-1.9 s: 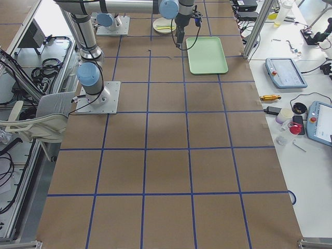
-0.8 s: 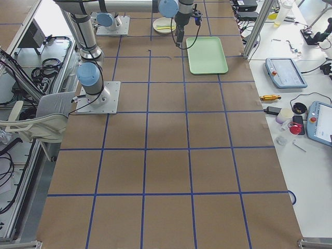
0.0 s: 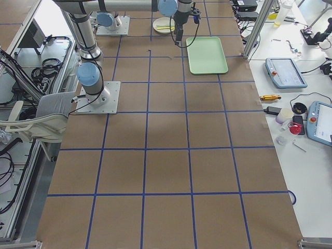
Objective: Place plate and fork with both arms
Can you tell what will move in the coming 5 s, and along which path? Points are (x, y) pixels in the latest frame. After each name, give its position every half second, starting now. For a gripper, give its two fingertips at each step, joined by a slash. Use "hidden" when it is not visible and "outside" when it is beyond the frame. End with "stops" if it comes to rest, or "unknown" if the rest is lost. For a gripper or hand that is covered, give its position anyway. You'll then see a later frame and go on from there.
robot's left gripper: outside outside outside outside outside outside/(169, 3) (166, 6)/(165, 10) (165, 13)/(164, 16) (165, 16)/(164, 18) (165, 18)/(165, 18) (167, 17)/(167, 17)

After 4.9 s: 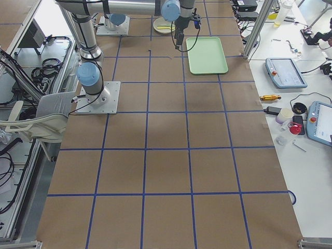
white round plate: (165, 25) (169, 23) (173, 21) (183, 27) (196, 38) (205, 46) (205, 49) (206, 51) stops
yellow plastic fork: (165, 28) (169, 26) (173, 24) (183, 29) (196, 41) (205, 50) (205, 53) (206, 55) stops
pale green spoon: (165, 25) hidden hidden hidden hidden (204, 47) (204, 49) (205, 52) stops
robot's left gripper: (166, 17)/(166, 18) (168, 14)/(168, 14) (171, 13)/(171, 13) (185, 17)/(185, 17) (198, 32)/(198, 32) (203, 42)/(203, 42) (204, 44)/(204, 45) (204, 42)/(205, 44) (203, 27)/(203, 31) (191, 9)/(191, 14) (184, 1)/(184, 7)
robot's right gripper: (176, 39)/(176, 49) (176, 39)/(177, 49) (176, 40)/(177, 49) (176, 40)/(177, 50) (176, 40)/(177, 50) (176, 41)/(177, 51) (176, 41)/(177, 51) (177, 42)/(178, 51) (186, 45)/(187, 55) (196, 43)/(197, 53) (203, 45)/(205, 54)

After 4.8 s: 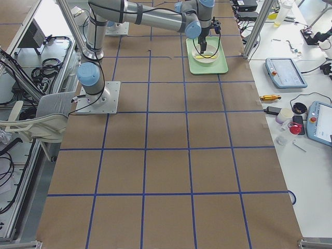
yellow plastic fork: (206, 57) (206, 57) (206, 57) (206, 57) (206, 57) (206, 57) (206, 57) (206, 55) (206, 54) (208, 52) (214, 53)
robot's left gripper: (186, 2)/(186, 8) (182, 0)/(182, 6) (180, 2)/(180, 7) stops
robot's right gripper: (200, 43)/(201, 53) (206, 48)/(207, 55) (207, 49)/(208, 55) (208, 49)/(209, 55) (208, 52)/(208, 58) (206, 54)/(207, 59) (205, 55)/(206, 60) (205, 56)/(206, 60) (206, 57)/(206, 58) (207, 50)/(208, 51) (213, 49)/(213, 50)

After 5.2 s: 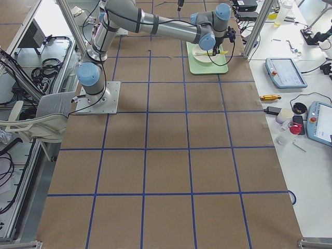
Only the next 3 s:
yellow plastic fork: (217, 53) (215, 59) (213, 64) (211, 70) stops
robot's left gripper: (179, 3)/(179, 9) (178, 4)/(178, 10) (177, 5)/(177, 11) (178, 5)/(178, 11) (180, 2)/(180, 8) outside/(181, 4) outside/(178, 0)
robot's right gripper: (214, 55)/(214, 56) (211, 60)/(211, 61) (210, 65)/(210, 66) (210, 61)/(210, 71) (203, 51)/(205, 62) (186, 37)/(189, 47) (181, 29)/(183, 39)

